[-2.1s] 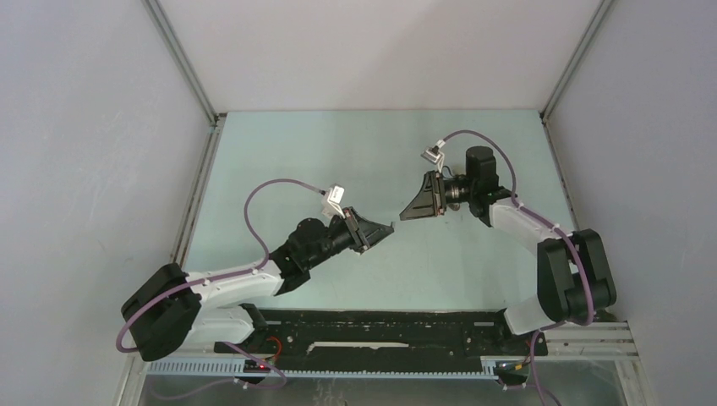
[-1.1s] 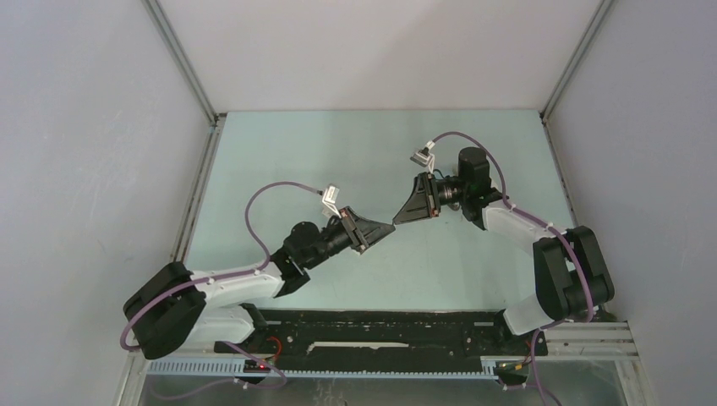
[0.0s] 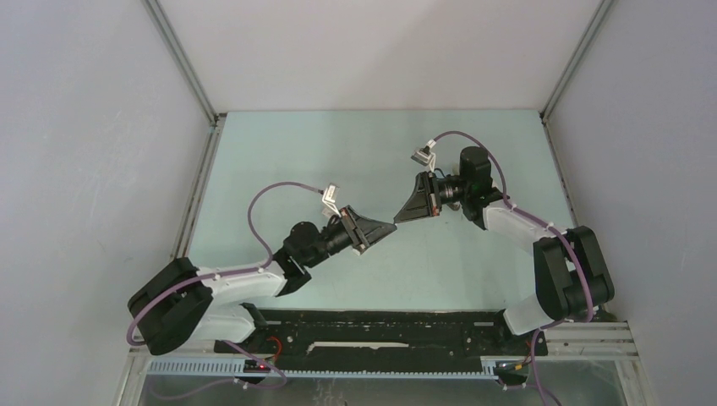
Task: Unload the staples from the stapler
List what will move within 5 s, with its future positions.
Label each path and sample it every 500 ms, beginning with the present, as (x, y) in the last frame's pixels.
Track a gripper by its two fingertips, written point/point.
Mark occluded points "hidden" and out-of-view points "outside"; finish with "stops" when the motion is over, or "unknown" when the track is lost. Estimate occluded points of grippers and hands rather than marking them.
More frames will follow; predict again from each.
small silver staple strip: (395, 224) (397, 225) (396, 228) (381, 235) (377, 244) (376, 246) (376, 245) (375, 244) (368, 243) stops
robot's left gripper: (393, 225)/(395, 225) (387, 231)/(393, 230) (338, 223)/(353, 225) (302, 240)/(323, 239) (291, 240)/(313, 236) stops
robot's right gripper: (394, 219)/(394, 219) (396, 217)/(395, 217) (394, 221)/(394, 221) (380, 229)/(380, 228) (375, 240)/(376, 238) (374, 241)/(375, 239) (373, 241)/(374, 239) (373, 241)/(375, 239) (364, 236)/(365, 234) stops

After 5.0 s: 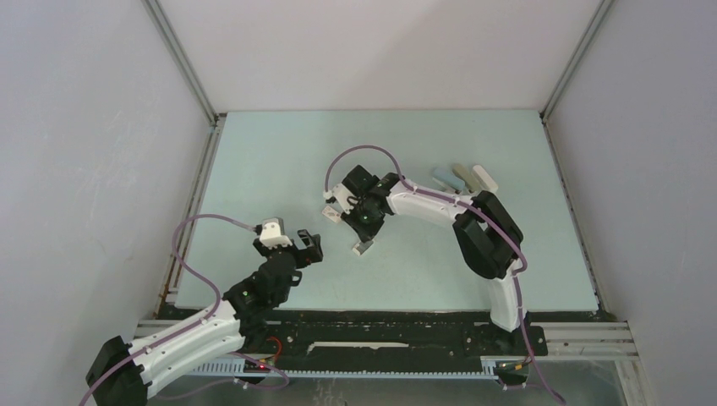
robot's left gripper: (288, 240)/(316, 235) (288, 240)/(316, 235) (288, 240)/(316, 235) (288, 240)/(316, 235) (287, 240)/(315, 235) (298, 237)/(323, 234) (294, 231)/(316, 224) (307, 208)/(319, 200) (319, 200)/(325, 196) (321, 205)/(326, 201) (323, 206)/(326, 204)
robot's right gripper: (364, 240)/(366, 237) (364, 240)/(366, 237) (364, 241)/(366, 237) (363, 241)/(366, 236) (360, 237)/(363, 231) (385, 221)/(387, 215) (402, 214)/(403, 207) (400, 215)/(401, 209) stops

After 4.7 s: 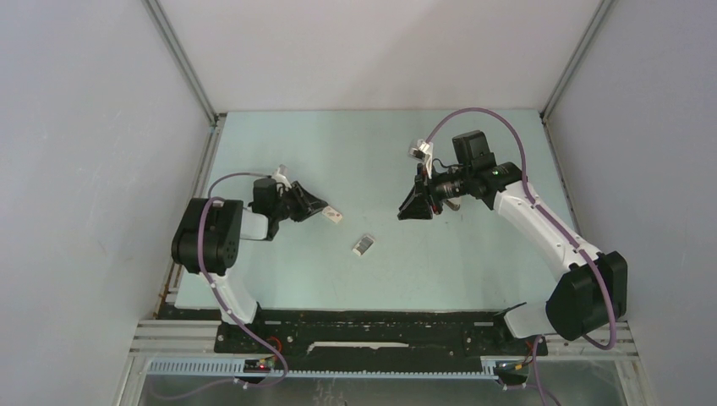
white staple box sleeve: (332, 213) (332, 214) (332, 214) (339, 224) (360, 238) (389, 259) (399, 258) stops
robot's left gripper: (322, 207)/(326, 203) (324, 207)/(327, 205) (326, 210)/(326, 210) (326, 214)/(326, 214) (352, 232)/(352, 232) (385, 252)/(385, 252) (401, 247)/(401, 247) (401, 252)/(402, 251) (392, 252)/(397, 251) (356, 249)/(373, 251) (320, 240)/(348, 244)
robot's right gripper: (398, 216)/(400, 210) (397, 217)/(398, 211) (397, 217)/(398, 211) (397, 217)/(399, 211) (403, 212)/(404, 205) (411, 206)/(413, 200) (413, 208)/(415, 201) stops

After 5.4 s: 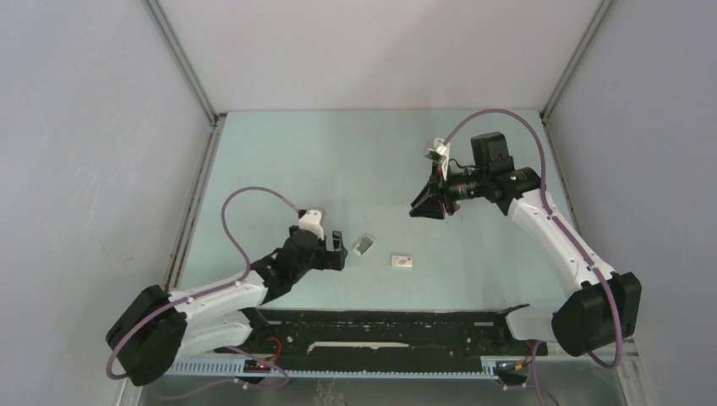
open tray of staples: (363, 244) (363, 244) (363, 244) (363, 244) (363, 244) (363, 244) hidden hidden hidden hidden (365, 259)
robot's left gripper: (318, 247)/(345, 251) (319, 243)/(347, 249) (317, 245)/(345, 252) (323, 238)/(350, 248) (339, 239)/(363, 251) (356, 239)/(370, 246) (360, 242)/(369, 247) (361, 244)/(367, 248) (366, 256)/(371, 262) (360, 251)/(371, 262) (340, 232)/(365, 249)

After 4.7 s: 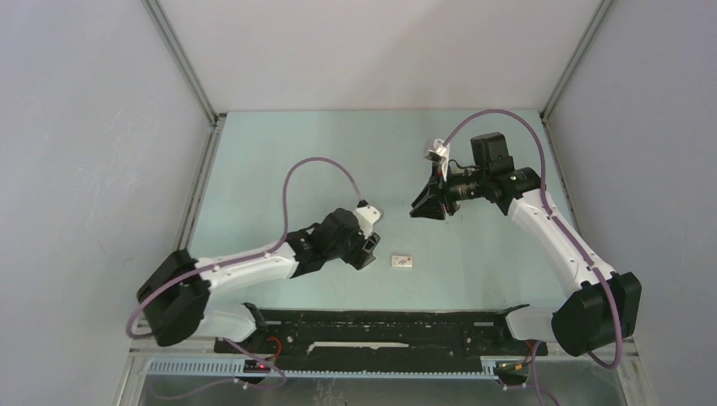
robot's left gripper: (356, 241)/(371, 254) (335, 235)/(361, 251) (335, 256)/(357, 265) (348, 266)/(358, 269) (357, 274)/(361, 275) (368, 275)/(371, 276) (363, 265)/(365, 265) (361, 260)/(362, 260) (356, 274)/(356, 274) (362, 270)/(362, 270) (370, 265)/(370, 265)

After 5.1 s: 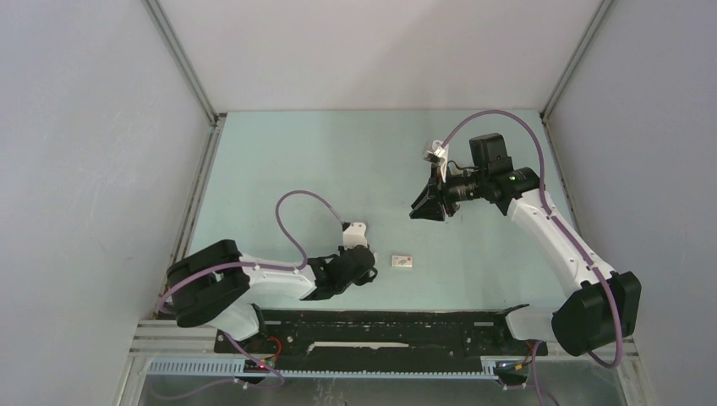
robot's left gripper: (370, 265)/(370, 265) (362, 258)/(372, 262) (338, 233)/(360, 249) (336, 232)/(357, 253) (339, 239)/(358, 262) (347, 246)/(358, 271) (357, 248)/(363, 267) (361, 254)/(364, 269) stops
robot's right gripper: (410, 215)/(412, 207) (410, 215)/(412, 207) (414, 216)/(415, 207) (414, 217)/(416, 208) (412, 220)/(413, 210) (412, 221)/(413, 211) (412, 221)/(413, 211) (413, 222)/(413, 212) (416, 235)/(416, 220) (421, 268)/(414, 245) (413, 266)/(407, 244)

